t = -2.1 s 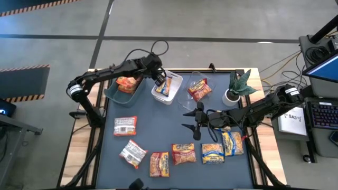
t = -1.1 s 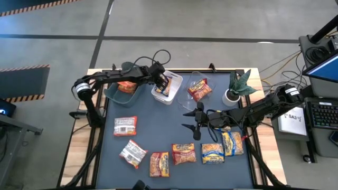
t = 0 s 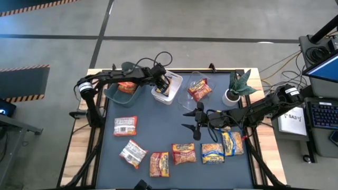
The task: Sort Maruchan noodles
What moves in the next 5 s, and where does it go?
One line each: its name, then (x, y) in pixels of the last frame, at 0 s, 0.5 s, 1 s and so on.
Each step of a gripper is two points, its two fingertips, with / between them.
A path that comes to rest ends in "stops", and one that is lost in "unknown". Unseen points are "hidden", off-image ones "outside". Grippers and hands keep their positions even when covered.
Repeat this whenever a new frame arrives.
dark red ramen packet: (184, 154) (184, 154) (184, 154) (184, 154) (184, 154) (184, 154) (184, 154) (184, 154) (184, 153) (182, 148) (180, 136)
robot's left gripper: (158, 79)/(162, 83) (161, 80)/(164, 82) (162, 80)/(164, 82) (164, 77)/(165, 77) (161, 82)/(161, 82) (163, 101)/(163, 101) (160, 123)/(160, 123) (163, 127)/(163, 127) (164, 141)/(164, 141) (165, 146)/(165, 146) (168, 136)/(168, 136)
robot's right gripper: (182, 124)/(183, 116) (182, 124)/(183, 116) (182, 124)/(183, 116) (182, 124)/(183, 116) (182, 124)/(183, 116) (181, 129)/(182, 121) (186, 138)/(187, 130) (194, 152)/(195, 147) (187, 159)/(187, 158) (181, 141)/(181, 140) (186, 142)/(186, 142)

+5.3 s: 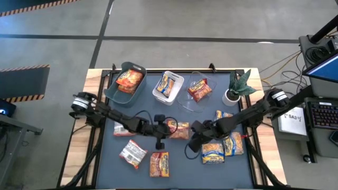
dark red ramen packet: (178, 130) (178, 130) (179, 129) (178, 129) (178, 129) (178, 128) (177, 124) (181, 105) (193, 93) (198, 93) (197, 95)
robot's left gripper: (171, 134)/(171, 134) (169, 130)/(169, 130) (169, 130)/(169, 130) (169, 130)/(169, 130) (170, 130)/(170, 130) (169, 130)/(169, 130) (164, 115)/(164, 115) (151, 106)/(151, 106) (147, 104)/(147, 104) stops
robot's right gripper: (191, 138)/(192, 138) (190, 133)/(192, 131) (183, 137)/(189, 133) (178, 135)/(183, 131) (178, 133)/(182, 130) (178, 134)/(181, 131) (178, 130)/(180, 128) (183, 109)/(184, 108) (195, 97)/(199, 97) (202, 96)/(206, 96) (193, 98)/(198, 97)

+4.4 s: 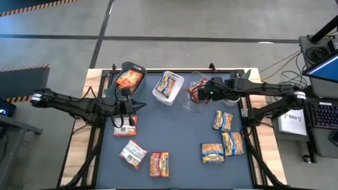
dark red ramen packet: (199, 92) (198, 95) (196, 97) (194, 99) (195, 101) (195, 103) stops
robot's right gripper: (204, 95)/(208, 95) (194, 98)/(199, 97) (192, 98)/(196, 97) (191, 99)/(197, 98) (196, 97)/(203, 95) (196, 95)/(198, 95) (196, 98)/(196, 98) (192, 94)/(192, 94) (200, 84)/(200, 84) stops

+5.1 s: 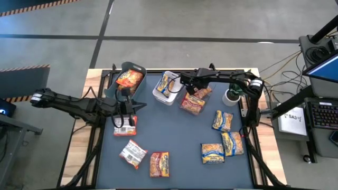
robot's left gripper: (147, 104)/(147, 104) (147, 104)/(147, 104) (147, 104)/(147, 104) (147, 104)/(147, 104) (147, 104)/(147, 104) (147, 107)/(147, 107) (146, 119)/(146, 119) (137, 127)/(137, 127) (130, 131)/(130, 132) (127, 130)/(126, 138) (126, 131)/(125, 137)
robot's right gripper: (202, 83)/(202, 83) (203, 85)/(203, 85) (199, 86)/(199, 86) (193, 85)/(193, 85) (175, 108)/(175, 108) (175, 114)/(175, 114) (182, 111)/(182, 111) (186, 111)/(186, 111) stops

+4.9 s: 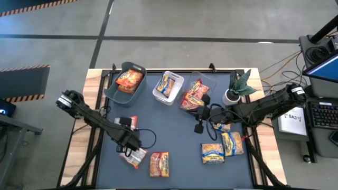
white and red ramen packet: (125, 126) (125, 126) (126, 126) (126, 126) (128, 126) (131, 126) (133, 127) (135, 126) (137, 126) (137, 126) (154, 131)
robot's left gripper: (127, 131)/(125, 138) (127, 131)/(126, 137) (127, 131)/(127, 135) (127, 133)/(127, 133) (131, 130)/(131, 130) (124, 130)/(124, 130) (123, 134)/(123, 134) (135, 129)/(135, 129) (139, 119)/(139, 119) (125, 119)/(125, 119) (142, 129)/(142, 129)
robot's right gripper: (186, 111)/(186, 111) (186, 111)/(186, 111) (186, 111)/(186, 111) (186, 111)/(186, 111) (186, 111)/(186, 111) (186, 111)/(186, 111) (186, 111)/(186, 111) (186, 111)/(186, 111) (185, 110)/(185, 110) (179, 116)/(179, 116) (170, 119)/(170, 119)

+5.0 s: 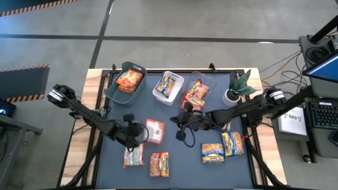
white and red ramen packet: (154, 131) (160, 133) stops
robot's left gripper: (142, 129)/(142, 129) (147, 130)/(147, 130) (149, 132)/(150, 136) (150, 133)/(152, 138) (149, 133)/(151, 138) (151, 132)/(153, 136) (154, 134)/(156, 138) (155, 135)/(155, 136) (157, 133)/(157, 133) (156, 134)/(156, 134) (155, 135)/(155, 135)
robot's right gripper: (170, 119)/(170, 119) (168, 126)/(168, 126) (168, 132)/(168, 132) (168, 133)/(168, 133) (168, 134)/(168, 134) (171, 135)/(171, 135) (170, 135)/(170, 135) (170, 134)/(170, 134) (168, 133)/(168, 132) (170, 136)/(171, 135) (170, 139)/(174, 134)

